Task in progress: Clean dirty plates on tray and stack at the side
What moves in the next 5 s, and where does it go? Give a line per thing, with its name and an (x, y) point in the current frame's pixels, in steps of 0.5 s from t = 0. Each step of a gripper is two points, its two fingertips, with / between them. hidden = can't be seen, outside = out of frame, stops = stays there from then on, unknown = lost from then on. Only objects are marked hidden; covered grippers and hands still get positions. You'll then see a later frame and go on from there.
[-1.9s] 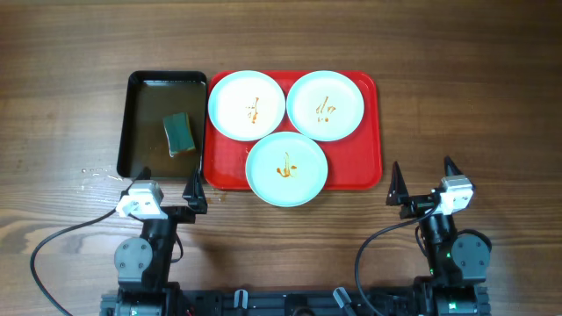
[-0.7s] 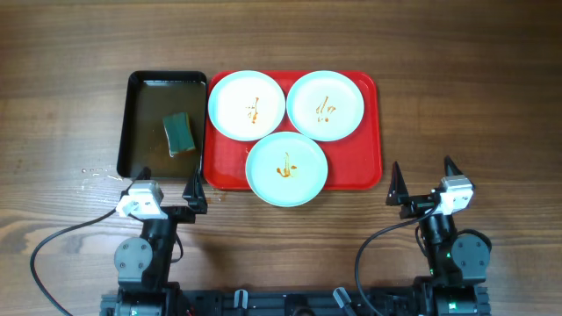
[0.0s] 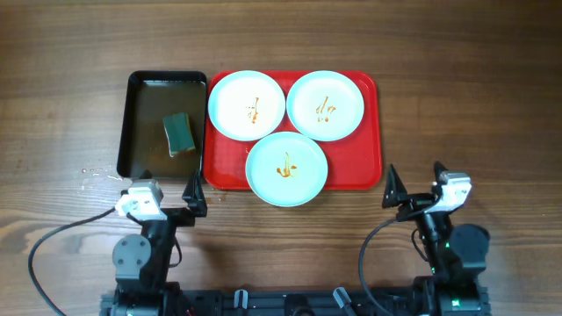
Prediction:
robot's left gripper: (150, 172)/(194, 170) (141, 164)/(188, 156) (150, 153)/(196, 144) (149, 138)/(195, 129) (166, 123)/(196, 116) (167, 131)/(195, 124) (165, 136)/(191, 129) (174, 135)/(187, 132) (180, 133)/(180, 133) (186, 140)/(186, 140) (186, 140)/(186, 140)
robot's right gripper: (390, 167)/(433, 164) (378, 153)/(419, 151) (366, 145)/(403, 147) (364, 146)/(399, 148) (364, 146)/(399, 149) (362, 147)/(396, 151) (361, 148)/(395, 153) (361, 148)/(395, 153) (361, 147)/(394, 152) (325, 148)/(360, 142) (317, 170)/(332, 171)

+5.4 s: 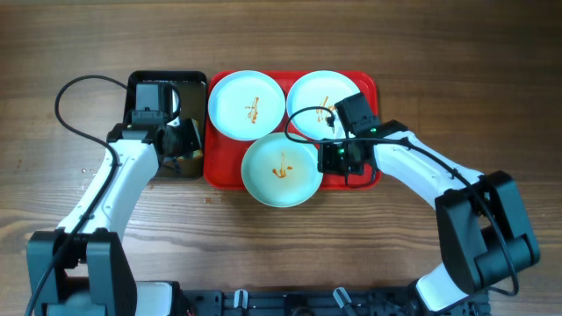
green and yellow sponge: (187, 140) (214, 132) (241, 125) (272, 128) (298, 159) (276, 161) (240, 150) (223, 140) (216, 143) (210, 142) (208, 141)
light blue plate: (282, 169) (282, 169) (282, 169) (282, 169) (280, 171) (277, 173) (278, 171) (284, 169) (281, 171) (304, 147) (297, 128)
robot's left gripper: (186, 140)/(186, 140) (186, 140)/(186, 140) (196, 132)/(196, 132) (278, 128)/(278, 128) (297, 156)/(297, 156) (270, 168)/(270, 168) (241, 144)/(241, 143) (217, 141)/(217, 141) (210, 144)/(210, 144) (203, 143)/(203, 143) (200, 142)/(200, 141)
robot's right gripper: (320, 166)/(320, 166) (319, 166)/(320, 166) (319, 166)/(320, 166) (319, 166)/(320, 166) (320, 166)/(320, 166) (314, 168)/(314, 168) (319, 165)/(319, 165) (327, 149)/(342, 149) (318, 169)/(319, 169) (344, 136)/(345, 136) (340, 131)/(341, 131)

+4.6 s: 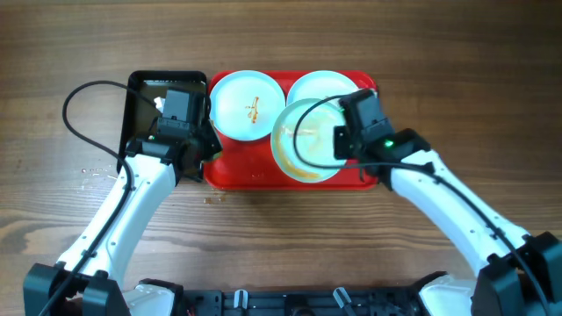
green and yellow sponge: (209, 141) (208, 141) (205, 141) (203, 140) (200, 140) (185, 128) (186, 127) (186, 132) stops
light blue plate: (310, 140) (293, 125) (326, 117) (372, 111) (418, 104) (423, 119) (427, 127) stops
robot's left gripper: (202, 142)/(202, 142) (200, 142)/(200, 142) (200, 142)/(200, 142) (200, 143)/(200, 143) (190, 140)/(190, 140) (165, 132)/(165, 132) (179, 128)/(187, 128) (166, 121)/(201, 121) (185, 126)/(185, 126) (185, 137)/(185, 137) (197, 125)/(197, 125)
robot's right gripper: (350, 135)/(350, 135) (336, 124)/(336, 124) (326, 109)/(326, 109) (355, 114)/(355, 114) (454, 129)/(454, 130) (436, 138)/(444, 146) (389, 145)/(400, 149) (390, 145)/(400, 149) (390, 146)/(400, 150) (390, 147)/(400, 151) (354, 148)/(354, 148)

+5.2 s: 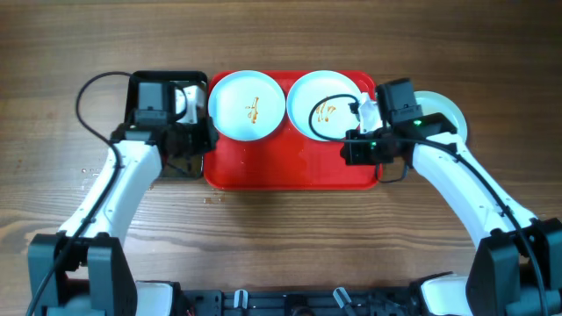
green and yellow sponge: (182, 133) (182, 133) (182, 133) (182, 135) (182, 136) (183, 140) (183, 153) stops
light blue plate: (325, 105) (325, 105) (327, 121) (328, 124) stops
light blue plate: (247, 105) (247, 106) (248, 123) (249, 125) stops
red tray: (292, 130) (292, 131) (294, 146) (295, 149) stops
black water basin: (163, 125) (163, 125) (163, 125) (164, 126) (164, 128) (164, 132) (164, 145) stops
robot's left gripper: (217, 137)/(217, 137) (234, 181)/(234, 181) (229, 203)/(229, 203) (230, 197)/(230, 197) (174, 149)/(174, 149) (169, 183)/(169, 183) (167, 196)/(170, 194) (154, 141)/(180, 130) (169, 148)/(190, 144) (178, 155)/(198, 154) (185, 150)/(186, 150)
robot's right gripper: (343, 154)/(343, 154) (345, 174)/(345, 174) (351, 200)/(352, 200) (350, 203)/(353, 204) (360, 146)/(372, 146) (364, 148)/(375, 149) stops

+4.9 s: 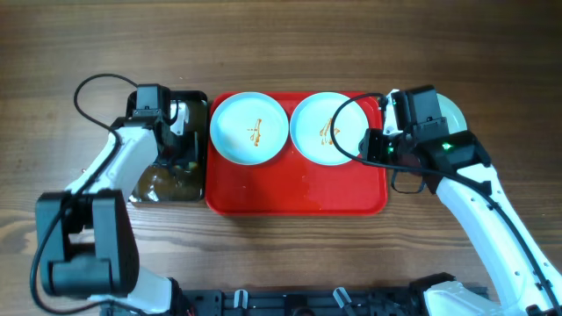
green and yellow sponge: (185, 151) (184, 145) (184, 145) (184, 145) (180, 128) (175, 100) (169, 72) (167, 72) (185, 147) (288, 150) (318, 152)
light blue plate: (328, 128) (328, 128) (335, 134) (338, 139) (335, 147) (326, 157) (318, 167) stops
robot's left gripper: (187, 154)/(188, 154) (184, 149)/(184, 149) (184, 149)/(184, 149) (184, 149)/(184, 149) (184, 149)/(184, 149) (183, 123)/(183, 123) (170, 81)/(170, 81) (166, 83)/(167, 83) (186, 152)/(186, 152) (282, 132)/(282, 132) (339, 176)/(339, 176)
robot's right gripper: (361, 147)/(377, 148) (348, 128)/(363, 129) (347, 155)/(355, 158) (362, 161)/(372, 166) (355, 180)/(355, 180) stops

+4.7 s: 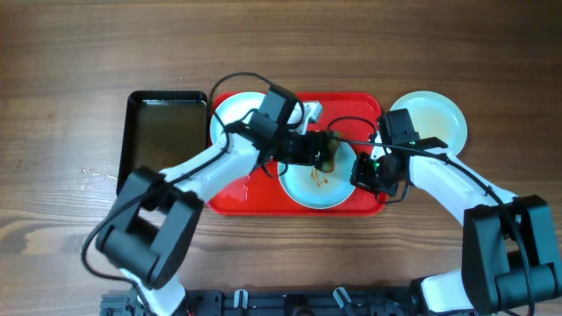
green and yellow sponge: (328, 151) (311, 152) (294, 154) (247, 134) (215, 131) (194, 131) (188, 137) (184, 142) (184, 142) (185, 144) (185, 149)
light blue plate: (317, 170) (317, 171) (316, 171) (322, 164) (341, 147) (352, 137) (347, 130) (374, 115) (417, 118) (426, 127) (428, 126)
light blue plate: (249, 128) (249, 128) (249, 128) (249, 126) (249, 118) (249, 113) stops
robot's left gripper: (328, 154)/(329, 154) (332, 181)/(333, 181) (293, 162)/(293, 162) (215, 125)/(215, 125) (193, 135)/(193, 134) (193, 135)/(193, 135) (179, 148)/(179, 148) (179, 148)/(179, 148) (179, 149)/(179, 149) (179, 145)/(179, 145) (179, 158)/(193, 158)
robot's right gripper: (353, 183)/(354, 183) (353, 183)/(354, 183) (353, 183)/(353, 183) (348, 171)/(353, 173) (357, 167)/(357, 167) (411, 146)/(411, 146) (364, 113)/(364, 113) (396, 116)/(397, 116) (460, 144)/(460, 144) (398, 139)/(416, 147) (360, 154)/(376, 155)

